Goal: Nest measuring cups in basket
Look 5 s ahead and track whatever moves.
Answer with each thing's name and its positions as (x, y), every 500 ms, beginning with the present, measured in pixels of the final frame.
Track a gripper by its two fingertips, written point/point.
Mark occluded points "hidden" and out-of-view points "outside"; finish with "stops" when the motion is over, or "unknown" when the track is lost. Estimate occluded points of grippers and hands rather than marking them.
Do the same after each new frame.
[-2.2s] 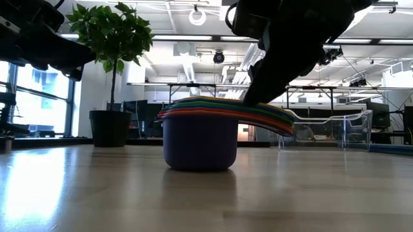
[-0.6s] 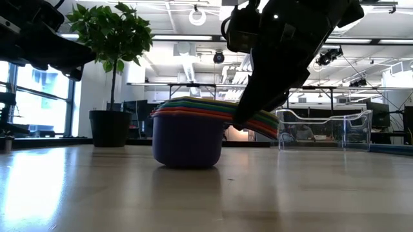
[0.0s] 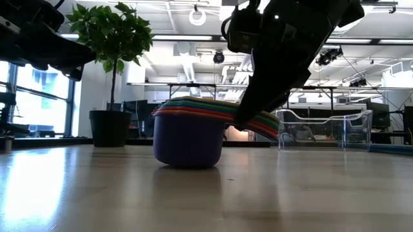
stack of colorful measuring cups: (202, 130) (205, 130) (203, 128) (206, 129) (209, 130) (207, 130) (205, 130) (203, 131) (200, 131) (200, 130) (198, 122)
robot's right gripper: (236, 123)/(237, 128) (237, 120)/(237, 125) (236, 115)/(236, 120) (239, 116)/(240, 122) (244, 118)/(244, 125) (238, 110)/(238, 121) (237, 124)/(238, 134) (236, 129)/(238, 137) (235, 135)/(236, 139) (234, 135)/(236, 139) (225, 126)/(231, 131)

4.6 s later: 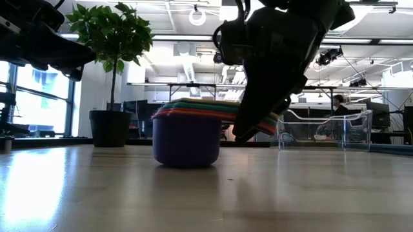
stack of colorful measuring cups: (200, 130) (197, 120) (212, 104) (227, 88) (255, 89) (286, 94) (294, 105) (298, 118) (301, 131) (302, 133) (303, 135)
robot's right gripper: (234, 135)/(236, 140) (223, 123)/(229, 128) (219, 106)/(227, 112) (236, 89)/(243, 93) (259, 80)/(264, 83) (298, 92)/(302, 92) (306, 110)/(309, 111) (309, 124)/(312, 125) (312, 129)/(316, 131) (309, 128)/(317, 130) (279, 79)/(285, 87)

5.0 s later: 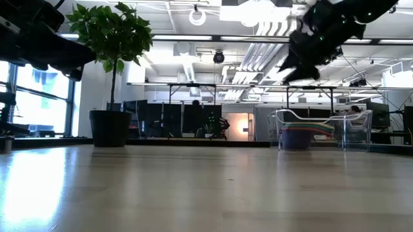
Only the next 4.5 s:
robot's right gripper: (279, 79)/(285, 87) (270, 64)/(271, 76) (288, 64)/(288, 77) (300, 62)/(300, 73) (307, 90)/(308, 98) (310, 102)/(310, 109) stops

